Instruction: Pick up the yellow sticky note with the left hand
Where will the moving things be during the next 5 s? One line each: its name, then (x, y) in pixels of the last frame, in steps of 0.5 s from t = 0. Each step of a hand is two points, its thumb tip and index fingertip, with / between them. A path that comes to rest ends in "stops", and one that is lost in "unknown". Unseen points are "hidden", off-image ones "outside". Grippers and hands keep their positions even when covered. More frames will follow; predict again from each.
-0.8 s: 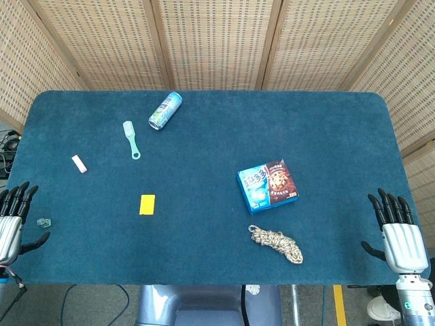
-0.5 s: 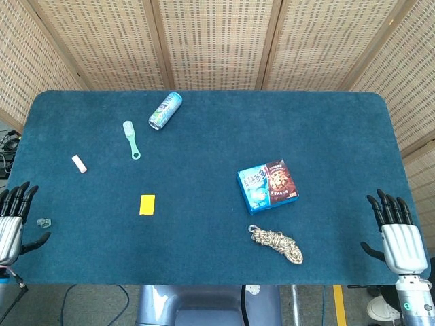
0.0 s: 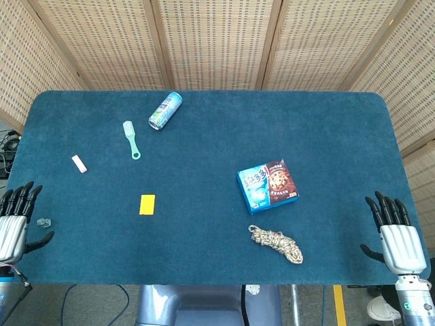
left hand: (53, 232)/(41, 186) (77, 230)/(75, 189) (111, 221)/(115, 183) (134, 217)/(141, 180) (142, 217)/(150, 181) (144, 216)/(153, 182) (145, 210)/(154, 179) (142, 208)/(150, 183) (139, 214)/(144, 191) (142, 216)/(147, 194) (144, 216)/(149, 195)
right hand: (361, 245)/(366, 198) (357, 249)/(360, 200) stops

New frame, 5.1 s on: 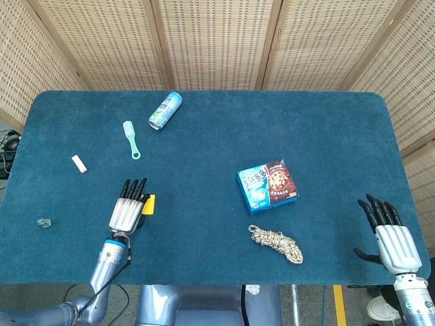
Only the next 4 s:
yellow sticky note: (147, 204) (147, 204) (147, 204) (147, 204) (148, 202) (148, 196) (153, 183) (168, 184) (188, 198)
left hand: (144, 215)/(149, 195) (146, 212)/(151, 195) (146, 212)/(149, 199) (147, 210)/(148, 199) (147, 208)/(148, 197) (147, 196)/(148, 186) (151, 180)/(151, 172) (164, 181)/(163, 175) (180, 194)/(178, 190)

